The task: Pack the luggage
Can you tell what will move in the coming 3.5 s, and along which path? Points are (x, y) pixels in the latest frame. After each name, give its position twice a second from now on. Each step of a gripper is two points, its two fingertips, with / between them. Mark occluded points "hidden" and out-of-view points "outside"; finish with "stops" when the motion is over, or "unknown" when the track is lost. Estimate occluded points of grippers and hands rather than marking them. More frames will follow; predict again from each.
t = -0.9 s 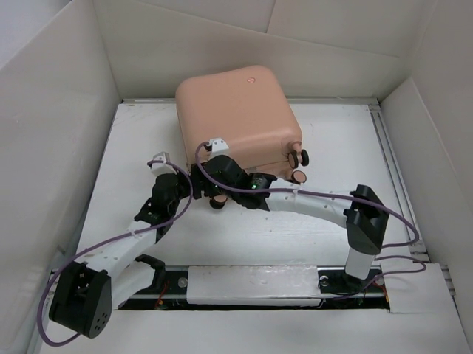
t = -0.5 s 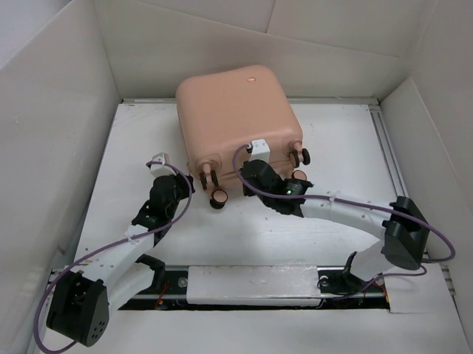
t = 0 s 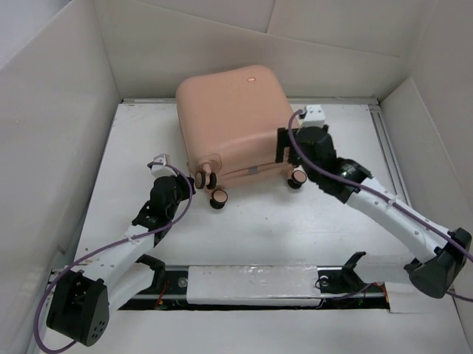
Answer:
pink hard-shell suitcase: (238, 130) (238, 130) (243, 131) (253, 134) (267, 137) stops
robot's left gripper: (190, 179)/(192, 178) (191, 179)/(193, 178) (191, 179)/(193, 178) (197, 174)/(199, 173) (189, 169)/(198, 164) (165, 172)/(185, 164) (158, 177)/(178, 179) (174, 173)/(195, 168)
robot's right gripper: (279, 145)/(306, 143) (284, 151)/(307, 144) (297, 158)/(309, 154) (305, 171)/(318, 169) (307, 176)/(320, 176) (305, 156)/(331, 151) (348, 164)/(374, 160) (332, 175)/(355, 177)

